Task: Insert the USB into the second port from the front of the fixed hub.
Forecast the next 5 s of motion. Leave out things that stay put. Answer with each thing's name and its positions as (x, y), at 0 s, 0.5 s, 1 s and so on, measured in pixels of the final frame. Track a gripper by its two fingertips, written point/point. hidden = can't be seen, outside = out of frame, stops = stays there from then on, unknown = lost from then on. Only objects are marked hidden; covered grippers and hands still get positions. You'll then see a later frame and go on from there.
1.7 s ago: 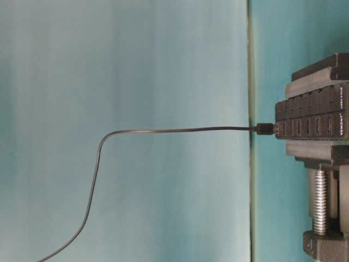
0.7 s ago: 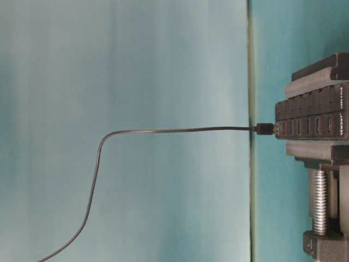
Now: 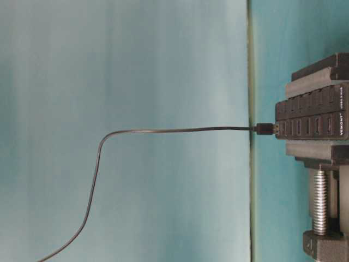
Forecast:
robot's right gripper: outside outside (187, 27)/(187, 28) (209, 61)/(208, 61) (232, 89)/(231, 90) (245, 115)/(244, 115) (247, 117)/(246, 117) (250, 120)/(233, 120) (257, 120)/(233, 120) (263, 130)/(238, 128) (267, 136)/(244, 132)

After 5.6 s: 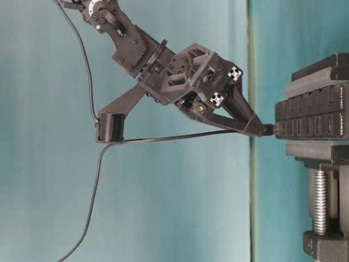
black USB plug with cable: (267, 129) (267, 130) (258, 131) (242, 133) (229, 131) (227, 127) (225, 128) (237, 134) (257, 135) (280, 133) (291, 130)
robot's right gripper: (261, 137)/(250, 136) (257, 138)/(255, 138) (257, 138)/(254, 138) (230, 139)/(228, 139) (217, 137)/(215, 136) (213, 133)/(211, 133) (208, 134)/(207, 134) (214, 138)/(212, 138) (241, 145)/(239, 144) (262, 141)/(260, 141) (281, 138)/(279, 138)

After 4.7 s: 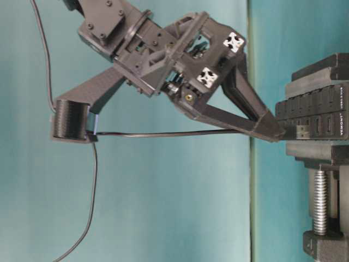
black USB plug with cable: (288, 132) (293, 129) (297, 126) (298, 123) (298, 126) (302, 123) (303, 125) (306, 127) (309, 127) stops
robot's right gripper: (273, 141)/(270, 141) (286, 134)/(283, 134) (285, 134)/(282, 134) (288, 127)/(285, 127) (289, 129)/(287, 129) (293, 124)/(291, 124) (294, 126)/(292, 127) (299, 128)/(296, 128) (306, 125)/(303, 126) (310, 125)/(307, 126) (310, 126)/(307, 126)

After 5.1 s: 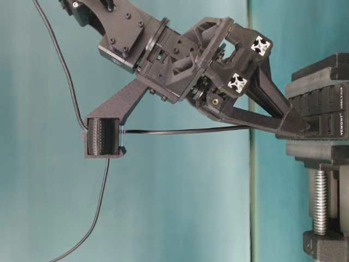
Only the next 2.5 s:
robot's right gripper: (310, 126)/(307, 126) (307, 129)/(302, 130) (325, 131)/(290, 133) (326, 130)/(291, 133) (319, 125)/(285, 128) (294, 109)/(268, 112)

